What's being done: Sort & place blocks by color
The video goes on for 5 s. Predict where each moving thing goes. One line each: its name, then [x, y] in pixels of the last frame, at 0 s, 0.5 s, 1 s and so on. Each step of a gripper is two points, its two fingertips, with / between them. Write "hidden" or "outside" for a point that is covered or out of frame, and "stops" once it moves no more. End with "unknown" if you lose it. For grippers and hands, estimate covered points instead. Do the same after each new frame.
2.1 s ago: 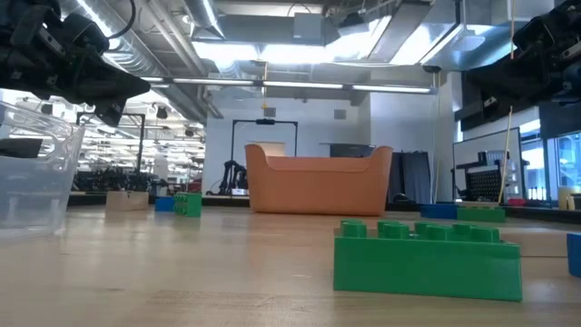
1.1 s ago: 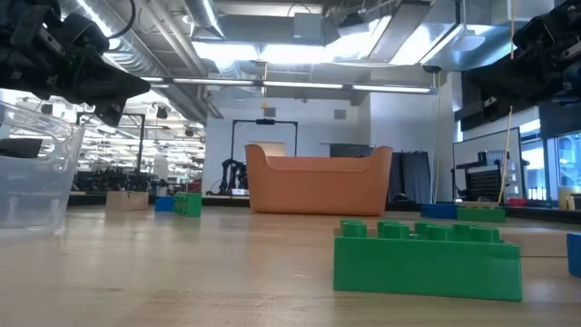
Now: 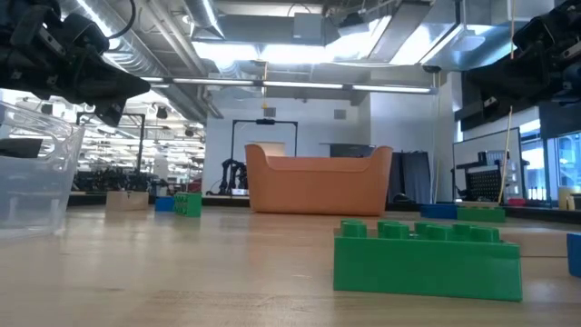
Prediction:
blue block: [166, 203] [166, 203] [166, 203] [166, 203] [166, 203] [166, 203] [166, 203] [166, 203] [170, 196] [179, 181] [187, 165]
robot's left gripper: [149, 89]/[149, 89] [149, 88]/[149, 88] [149, 89]/[149, 89] [149, 88]/[149, 88] [159, 83]/[159, 82] [168, 60]/[166, 39] [169, 113]/[179, 107] [179, 151]/[180, 149] [182, 184]/[174, 186] [174, 206]/[167, 209] [169, 201]/[167, 203]

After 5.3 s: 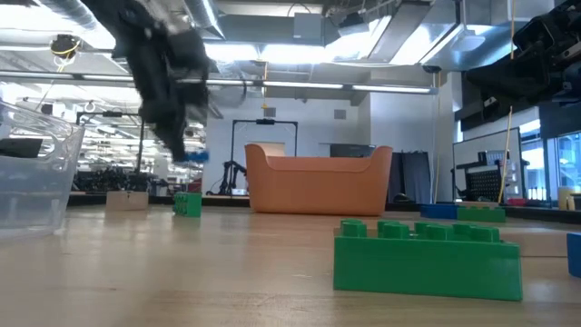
blue block: [192, 157] [199, 60] [196, 35] [190, 27] [182, 19] [79, 18] hidden hidden hidden hidden hidden
robot's left gripper: [186, 157]/[185, 157] [197, 63]/[195, 57] [194, 48]/[190, 39] [194, 48]/[190, 40] [180, 33]/[172, 19] [79, 32]/[51, 2] outside outside outside outside [213, 23]/[199, 3]

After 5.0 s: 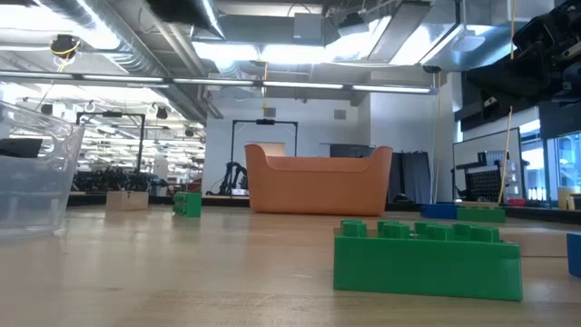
green block: [481, 214] [481, 214] [481, 214] [481, 214] [481, 214] [481, 214] [481, 214] [481, 214] [481, 214] [478, 214] [446, 174]
robot's left gripper: [213, 23]/[199, 3] [217, 20]/outside [208, 8]/outside [209, 12]/outside [213, 27]/[206, 8] [213, 31]/[205, 13] stops
robot's right gripper: [467, 76]/[466, 77] [467, 76]/[466, 77] [467, 76]/[466, 77] [467, 76]/[466, 77] [469, 46]/[468, 47] [468, 27]/[462, 34] [451, 90]/[448, 106] [465, 168]/[481, 171] [464, 203]/[477, 201] [473, 221]/[482, 218] [447, 182]/[450, 185]

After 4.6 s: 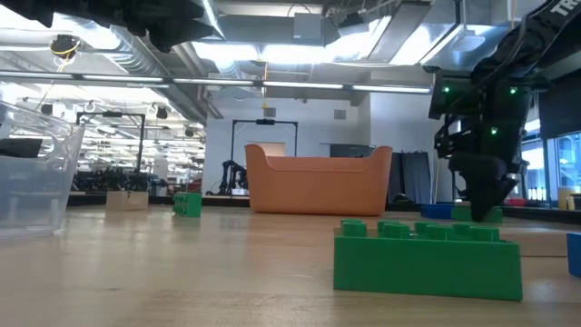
green block: [477, 214] [438, 164] [399, 114] [370, 126] [344, 153] hidden hidden hidden hidden hidden hidden
robot's left gripper: [213, 30]/[205, 13] [213, 30]/[205, 13] [213, 30]/[205, 13] [213, 30]/[205, 13] [213, 30]/[205, 13] [213, 30]/[205, 13] [213, 30]/[205, 13] [213, 31]/[205, 14] [208, 142]/[201, 142] [200, 188]/[177, 196] [197, 207]/[173, 216]
robot's right gripper: [475, 221]/[481, 219] [427, 158]/[429, 164] [395, 108]/[393, 118] [342, 114]/[348, 116] [335, 164]/[342, 164] [330, 159]/[347, 158] [347, 73]/[351, 89] [381, 13]/[369, 44] stops

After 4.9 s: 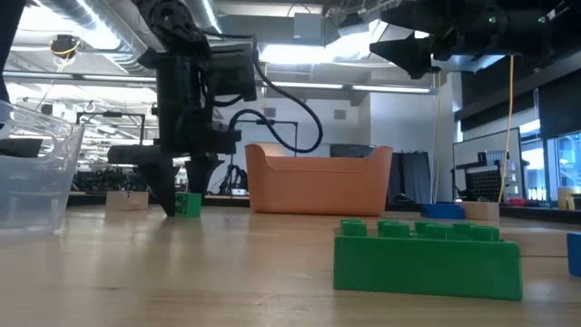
green block: [187, 204] [189, 190] [229, 116] [249, 55] [255, 55] [287, 52] [298, 49] [299, 45] [305, 40] [310, 54] [324, 69]
robot's left gripper: [198, 207]/[173, 216] [185, 204]/[177, 207] [254, 108]/[252, 107] [258, 56]/[258, 51] [260, 50]/[261, 44] [301, 57]/[302, 51] [307, 50]/[308, 44] [307, 45]/[309, 38] [318, 40]/[319, 32] [318, 48]/[319, 41] [308, 45]/[309, 34]
robot's right gripper: [381, 18]/[369, 47] [381, 18]/[369, 47] [380, 23]/[369, 52] [380, 22]/[369, 51] [375, 46]/[366, 72] [314, 74]/[315, 94] [302, 47]/[300, 75] [301, 47]/[300, 65] [296, 51]/[296, 70] [296, 55]/[296, 66] [308, 66]/[307, 73]

